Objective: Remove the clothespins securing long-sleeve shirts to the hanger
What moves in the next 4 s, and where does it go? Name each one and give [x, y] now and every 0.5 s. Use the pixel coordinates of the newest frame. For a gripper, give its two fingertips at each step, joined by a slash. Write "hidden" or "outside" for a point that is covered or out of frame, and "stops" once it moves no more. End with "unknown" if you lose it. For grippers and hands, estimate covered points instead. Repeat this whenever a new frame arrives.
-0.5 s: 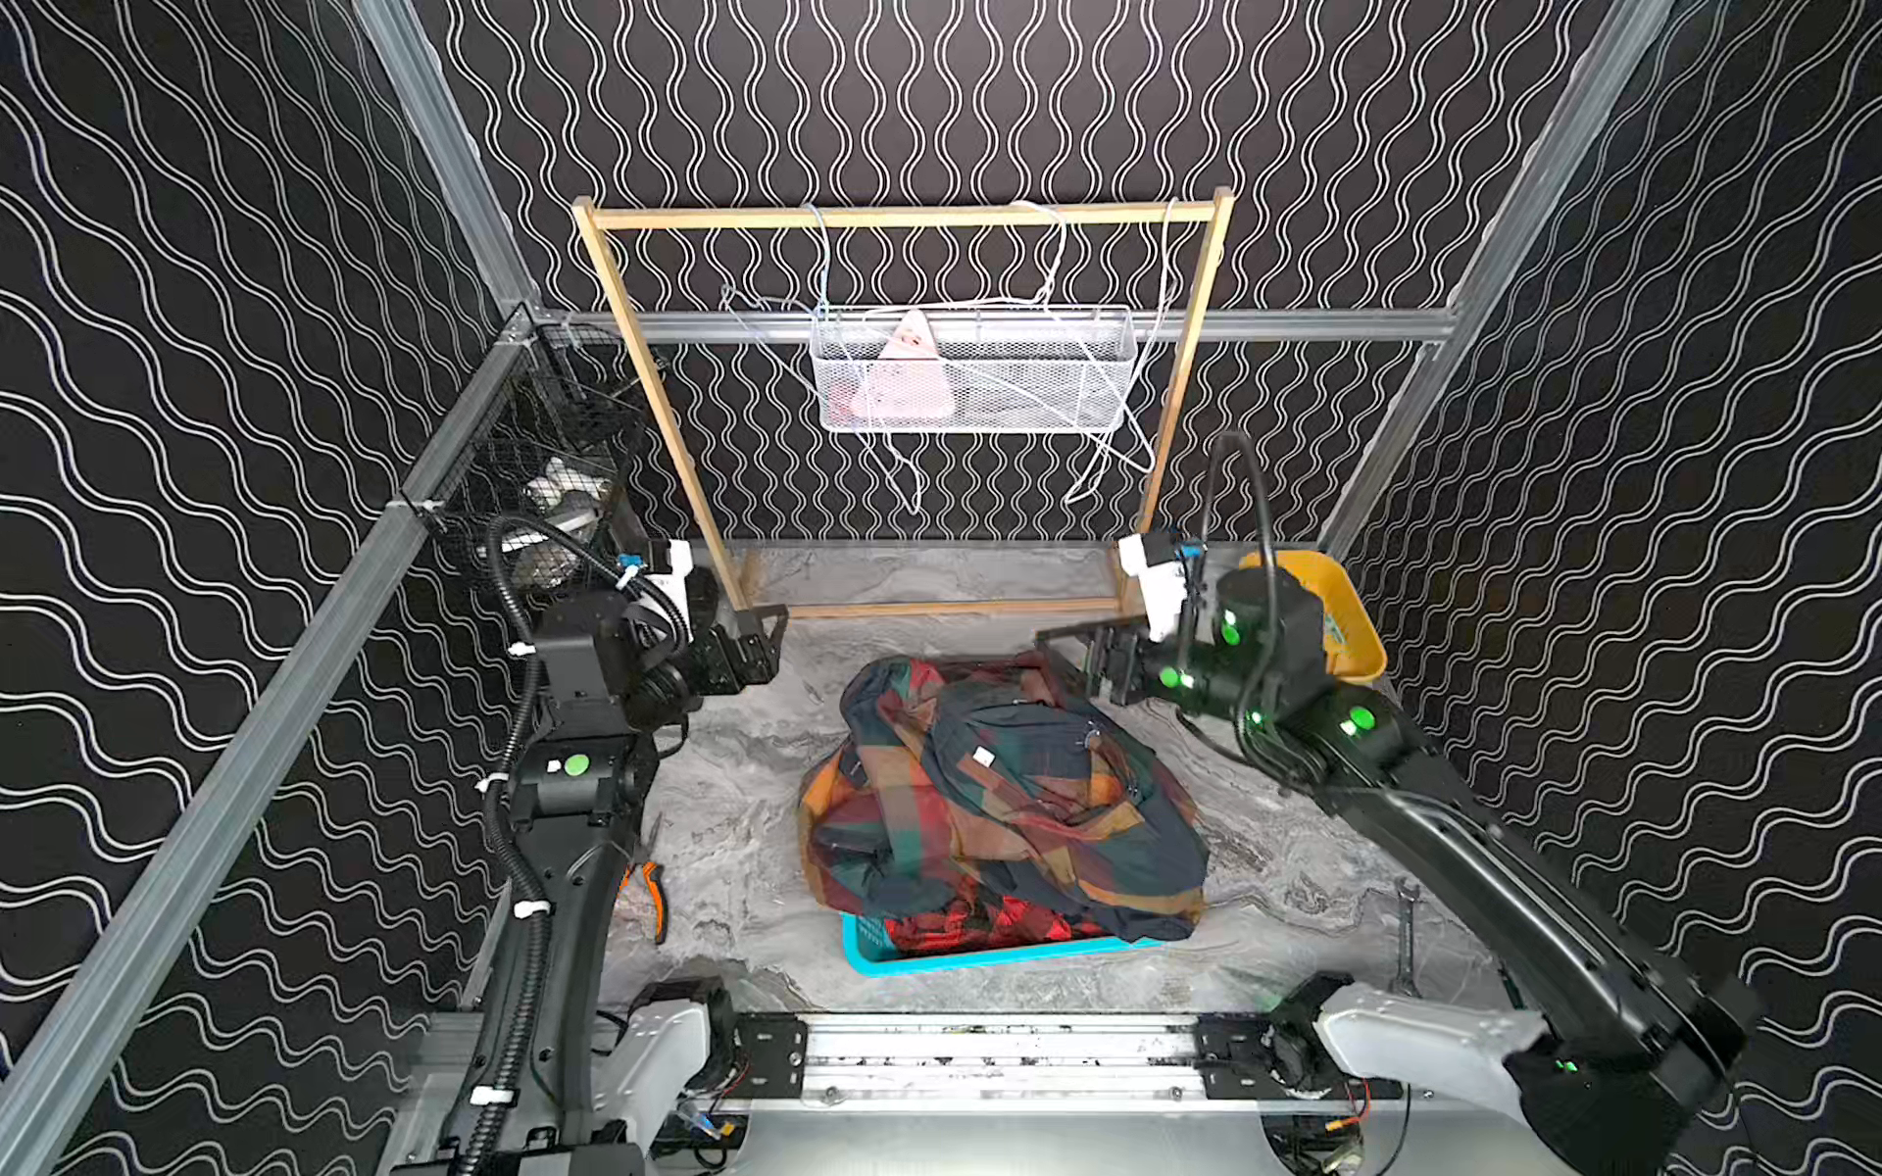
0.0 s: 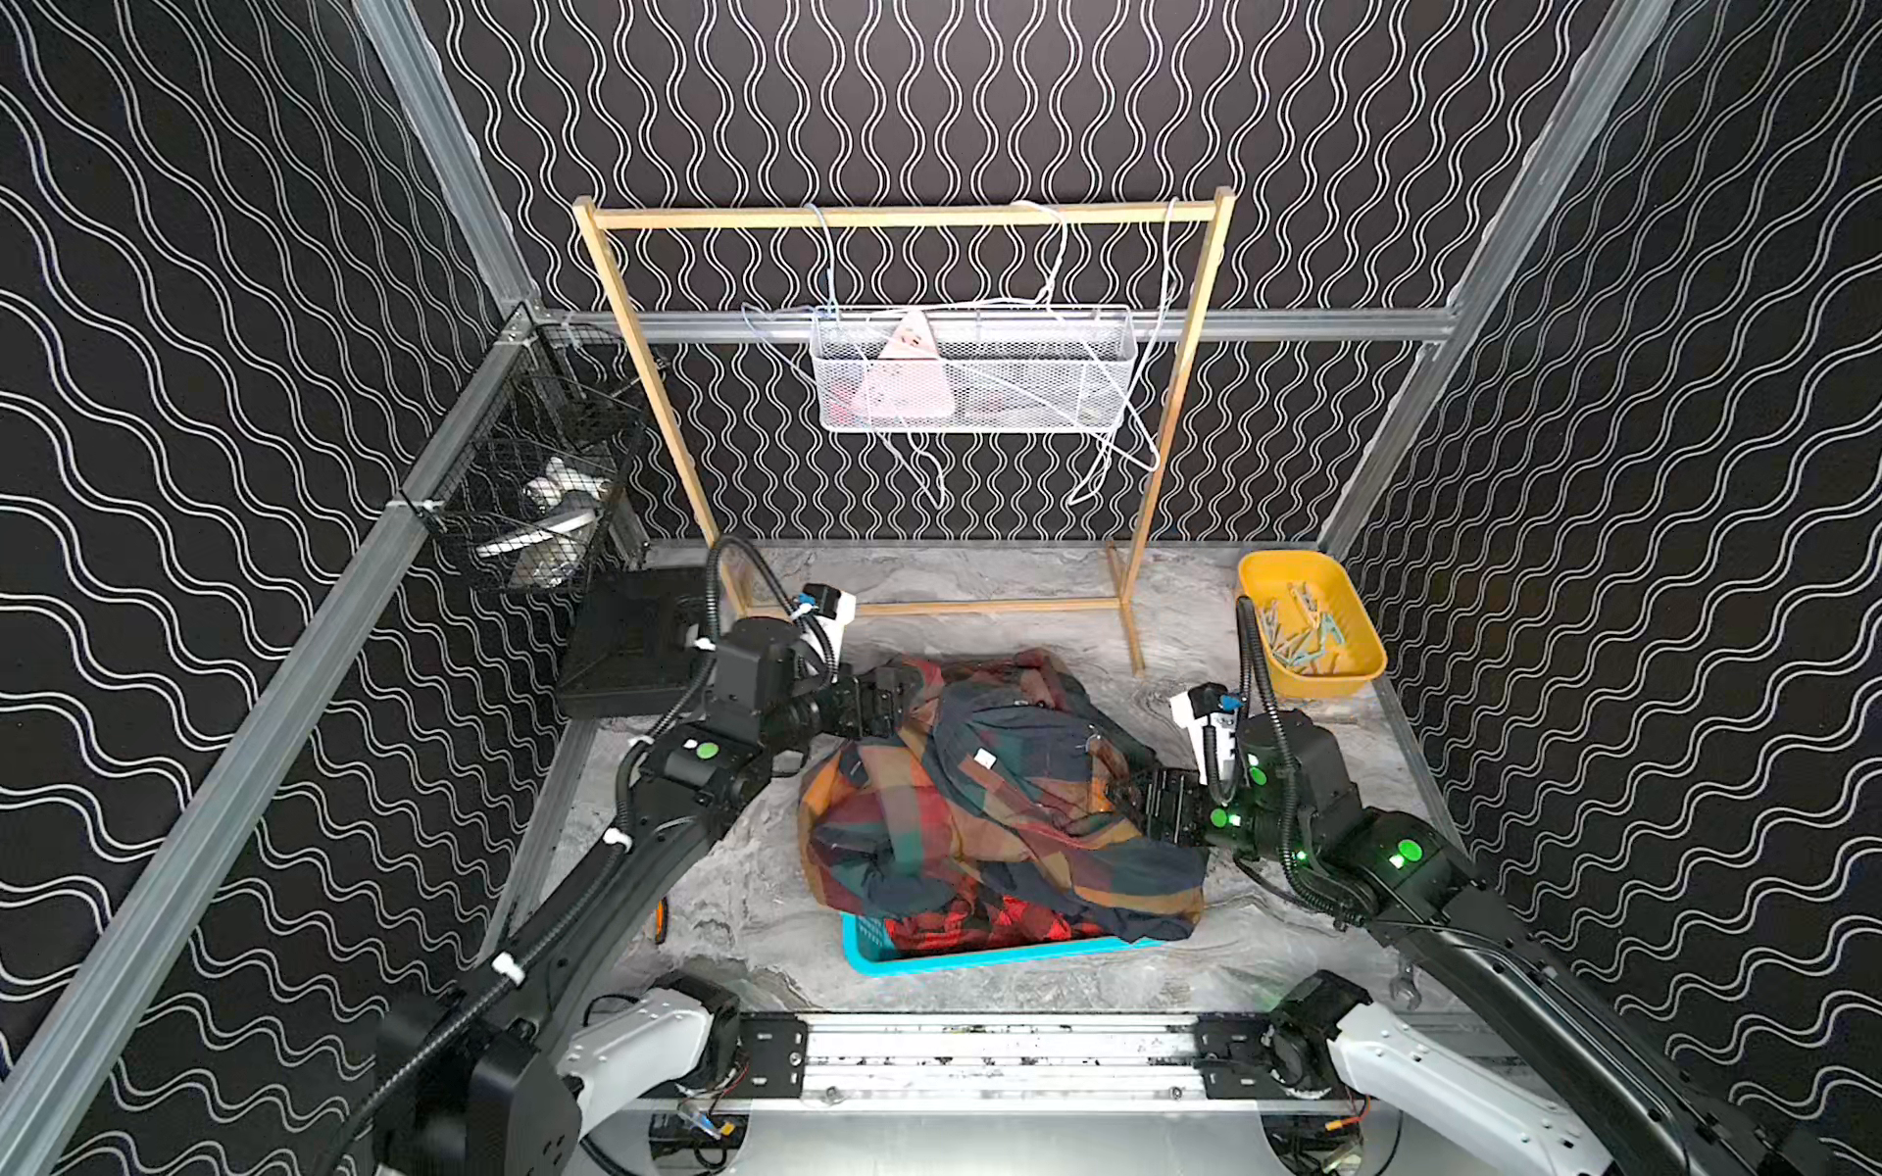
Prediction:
robot's left gripper: [853, 670]/[919, 680] [941, 773]/[1006, 802] [937, 790]/[1002, 819] [924, 743]/[995, 777] [793, 656]/[883, 678] [715, 648]/[805, 650] [692, 660]/[774, 647] [689, 673]/[768, 657] [690, 700]/[766, 688]
robot's right gripper: [1107, 790]/[1142, 792] [1064, 797]/[1066, 797] [1050, 806]/[1076, 808] [1068, 717]/[1118, 720] [1033, 647]/[1074, 654] [1028, 665]/[1028, 665] [1022, 776]/[1023, 776] [1064, 801]/[1119, 789] [1247, 705]/[1313, 735]

